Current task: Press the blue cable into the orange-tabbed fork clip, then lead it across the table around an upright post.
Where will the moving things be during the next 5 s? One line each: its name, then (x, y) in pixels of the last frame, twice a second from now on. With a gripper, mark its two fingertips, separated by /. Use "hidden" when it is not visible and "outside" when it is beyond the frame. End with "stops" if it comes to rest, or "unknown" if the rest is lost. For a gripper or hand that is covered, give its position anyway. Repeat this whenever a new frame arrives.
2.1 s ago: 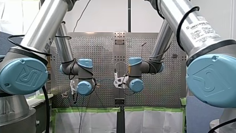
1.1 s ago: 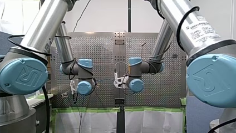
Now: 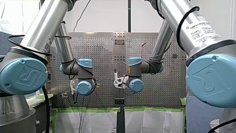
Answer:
blue cable: (88, 97) (88, 97) (88, 97) (88, 98) (88, 99) (87, 102) (87, 101) (89, 95) (89, 93) (88, 95) (87, 97)
left gripper: (99, 84)/(99, 86) (99, 84)/(99, 86) (99, 84)/(99, 86) (99, 84)/(99, 86) (99, 86)/(98, 88) (97, 94)/(96, 96) (97, 92)/(96, 94) (99, 83)/(99, 85) (99, 81)/(98, 83) (95, 85)/(95, 87) (92, 86)/(92, 88)
right gripper: (130, 82)/(130, 84) (130, 82)/(130, 84) (130, 82)/(130, 84) (130, 86)/(130, 88) (131, 89)/(131, 91) (131, 89)/(131, 91) (130, 85)/(130, 87) (130, 72)/(130, 74) (129, 69)/(129, 71) (125, 72)/(125, 74) (124, 79)/(124, 81)

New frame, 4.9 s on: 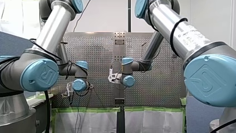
left gripper: (93, 86)/(93, 88) (91, 88)/(90, 90) (90, 90)/(90, 92) (91, 90)/(90, 92) (91, 89)/(91, 91) (91, 88)/(91, 90) (90, 88)/(89, 90) (88, 88)/(88, 90) (87, 88)/(87, 90) stops
right gripper: (124, 78)/(124, 80) (124, 85)/(124, 87) (125, 91)/(125, 93) (126, 92)/(126, 94) (126, 91)/(126, 94) (127, 91)/(127, 94) (128, 91)/(128, 93) (129, 89)/(129, 91) (130, 87)/(130, 90) (131, 86)/(131, 88) (131, 85)/(131, 87)

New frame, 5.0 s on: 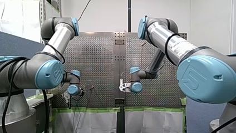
blue cable: (88, 98) (88, 97) (89, 94) (90, 91) (91, 89) (92, 87) (93, 85) (94, 84) (95, 84) (97, 83) (98, 82)
right gripper: (131, 85)/(131, 87) (131, 80)/(131, 82) (129, 68)/(129, 70) (129, 58)/(129, 60) (129, 50)/(129, 52) (130, 44)/(130, 46) (131, 38)/(131, 40) (134, 36)/(134, 38) (137, 34)/(137, 36) (141, 33)/(141, 35) (145, 34)/(145, 36)

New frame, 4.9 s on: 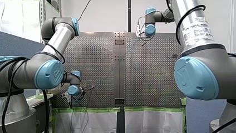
blue cable: (98, 82) (100, 81) (101, 81) (102, 80) (103, 80) (104, 79) (106, 78) (108, 77) (110, 76) (112, 76) (115, 75)
right gripper: (144, 34)/(144, 36) (149, 35)/(149, 37) (150, 39)/(150, 41) (151, 44)/(151, 46) (152, 50)/(152, 52) (153, 56)/(153, 58) (153, 62)/(153, 65) (153, 68)/(153, 70) (154, 76)/(154, 78) (156, 84)/(156, 87) (159, 91)/(159, 93)

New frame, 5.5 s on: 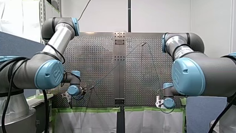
left gripper: (86, 88)/(86, 90) (86, 88)/(86, 90) (86, 87)/(86, 92) (87, 90)/(87, 96) (88, 92)/(87, 99) (88, 93)/(87, 99) (88, 91)/(87, 97) (88, 89)/(88, 95) (91, 87)/(90, 94) stops

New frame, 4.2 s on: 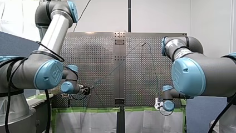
left gripper: (92, 87)/(91, 94) (92, 87)/(91, 94) (92, 87)/(91, 94) (92, 86)/(91, 92) (96, 79)/(95, 84) (101, 65)/(100, 69) (104, 49)/(103, 53) (107, 32)/(106, 35) (114, 31)/(113, 34) (124, 30)/(123, 32) (130, 28)/(129, 30)

